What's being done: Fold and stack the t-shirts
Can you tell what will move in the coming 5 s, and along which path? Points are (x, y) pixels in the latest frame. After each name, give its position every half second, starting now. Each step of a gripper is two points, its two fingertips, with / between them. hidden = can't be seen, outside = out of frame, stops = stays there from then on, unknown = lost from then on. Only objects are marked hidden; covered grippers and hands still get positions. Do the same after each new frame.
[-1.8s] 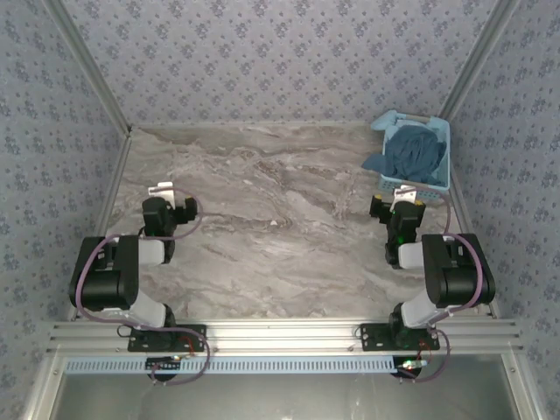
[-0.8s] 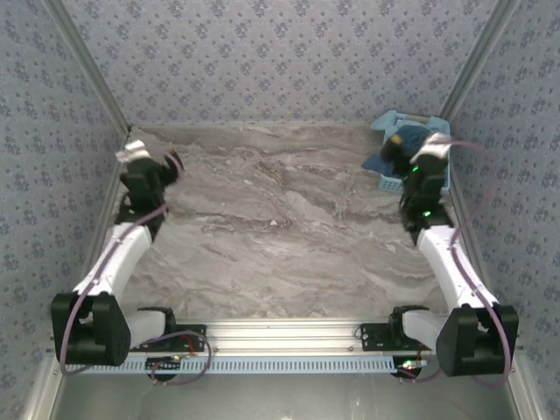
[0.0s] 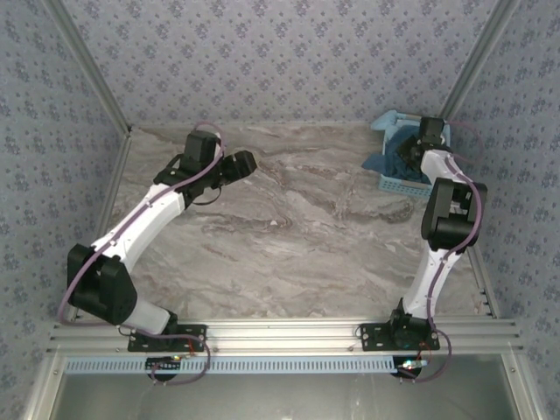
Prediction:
dark blue t-shirt: (409, 156) (409, 156) (365, 121) (323, 175) (283, 225) (289, 227) stops
robot's left gripper: (232, 172)/(252, 163) (226, 175)/(245, 166) (215, 180)/(234, 171) (167, 185)/(189, 169) (203, 227)/(223, 212) (234, 237)/(252, 231) (243, 222)/(243, 222) (226, 239)/(242, 232) (229, 238)/(235, 234) (239, 216)/(239, 216) (232, 204)/(232, 204)
robot's right gripper: (404, 150)/(411, 158) (407, 148)/(407, 148) (379, 39)/(380, 39) (303, 57)/(304, 57) (346, 219)/(346, 220) (358, 230)/(371, 239) (335, 240)/(349, 249) (337, 244)/(342, 247) (339, 244)/(344, 246) (342, 234)/(342, 234) (353, 215)/(354, 215)

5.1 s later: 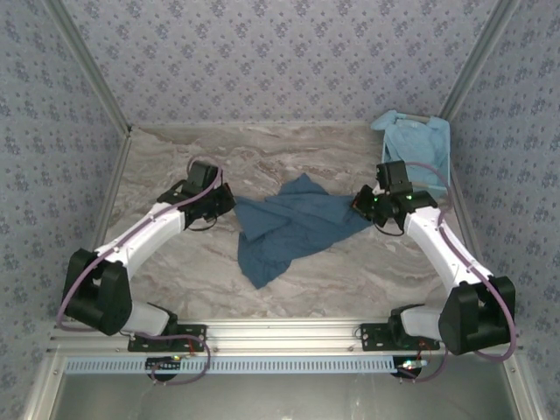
dark blue t-shirt: (293, 225) (293, 191) (293, 157) (250, 136) (240, 179) (246, 224) (246, 224) (246, 224) (246, 224) (245, 224) (229, 202)
robot's left gripper: (230, 202)/(230, 202) (216, 152)/(216, 152) (164, 111)/(164, 111) (75, 26)/(75, 26) (161, 43)/(161, 43) (205, 151)/(222, 144) (239, 262)/(249, 257) (195, 227)/(198, 225) (214, 234)/(228, 224) (233, 262)/(243, 255) (199, 226)/(211, 219)
robot's right gripper: (353, 207)/(354, 208) (347, 142)/(347, 143) (362, 95)/(362, 96) (410, 49)/(410, 49) (321, 86)/(322, 88) (314, 166)/(325, 176) (328, 198)/(339, 206) (327, 206)/(336, 212) (322, 200)/(333, 207) stops

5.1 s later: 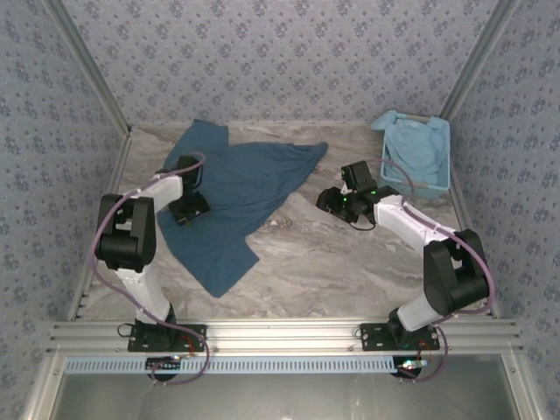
dark blue t-shirt: (225, 196) (224, 193) (224, 193) (224, 187) (226, 174) (230, 177) (255, 182) (276, 199) (279, 208) (273, 206) (271, 206)
robot's left gripper: (188, 221)/(202, 213) (196, 273)/(216, 267) (208, 292)/(228, 287) (215, 259)/(215, 259) (183, 209)/(183, 209) (178, 210)/(178, 210) (175, 213)/(175, 213) (169, 214)/(169, 214) (182, 203)/(182, 203) stops
robot's right gripper: (320, 205)/(333, 211) (320, 205)/(334, 211) (320, 199)/(334, 205) (324, 198)/(337, 205) (311, 168)/(322, 175) (311, 165)/(311, 166) (330, 151)/(330, 152) (349, 172)/(350, 173) (323, 173)/(334, 179) (345, 209)/(362, 215) (339, 235)/(358, 238)

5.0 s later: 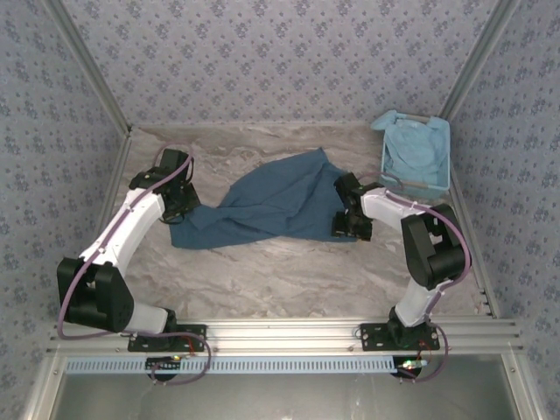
dark blue t-shirt: (271, 206) (269, 201) (265, 191) (270, 184) (265, 181) (255, 176) (253, 94) (257, 162) (263, 201) (263, 199) (259, 185)
robot's left gripper: (184, 207)/(184, 207) (185, 207)/(185, 207) (180, 173)/(180, 173) (152, 145)/(152, 145) (100, 134)/(100, 134) (128, 76)/(128, 76) (115, 37)/(115, 37) (178, 238)/(178, 238) (193, 261)/(193, 261) (149, 182)/(149, 182) (84, 123)/(84, 123)
robot's right gripper: (339, 235)/(358, 238) (347, 233)/(348, 233) (339, 173)/(339, 174) (360, 142)/(361, 142) (389, 121)/(389, 122) (365, 79)/(365, 80) (384, 34)/(384, 34) (362, 189)/(363, 189) (366, 222)/(367, 222) (369, 155)/(370, 156) (376, 136)/(377, 136)

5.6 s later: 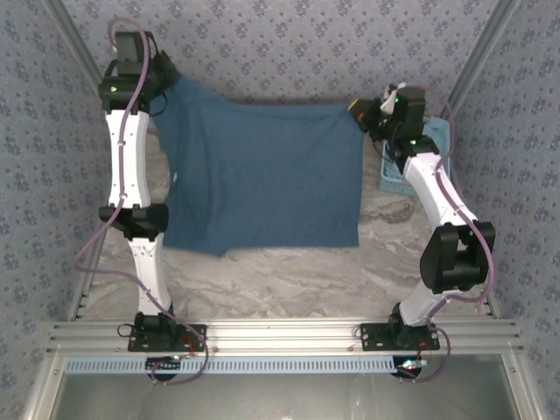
dark blue t-shirt: (254, 171) (267, 127) (276, 174) (284, 193) (288, 203) (289, 210) (285, 214) (284, 215) (279, 218) (273, 221) (270, 223)
robot's left gripper: (165, 71)/(165, 71) (140, 59)/(140, 59) (193, 236)/(193, 236) (215, 259)/(215, 259) (207, 273)/(207, 273) (200, 275)/(214, 264) (229, 178)/(234, 173) (240, 160)/(243, 158) (208, 185)/(211, 183) (213, 139)/(221, 133) (236, 154)/(245, 148)
robot's right gripper: (350, 107)/(351, 107) (392, 71)/(392, 72) (352, 198)/(353, 198) (365, 222)/(365, 222) (378, 243)/(379, 243) (381, 255)/(391, 261) (365, 216)/(374, 223) (347, 198)/(355, 204) (334, 197)/(343, 202) (327, 199)/(336, 203) (327, 202)/(336, 206)

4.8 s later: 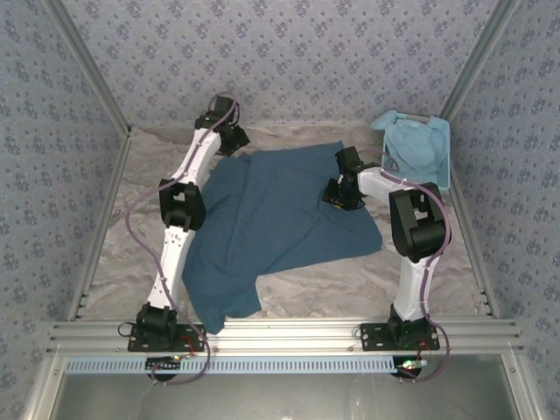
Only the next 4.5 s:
robot's left gripper: (235, 148)/(243, 143) (237, 154)/(245, 148) (243, 155)/(251, 150) (241, 158)/(247, 153) (245, 156)/(245, 156) (243, 148)/(243, 148) (249, 137)/(249, 137) (256, 112)/(257, 111) (225, 147)/(240, 141) (219, 161)/(229, 155)
robot's right gripper: (327, 201)/(336, 205) (327, 204)/(336, 208) (327, 204)/(336, 208) (327, 204)/(336, 208) (327, 204)/(336, 208) (327, 204)/(336, 208) (327, 204)/(336, 208) (327, 204)/(336, 208) (334, 200)/(344, 205) (333, 188)/(342, 193)

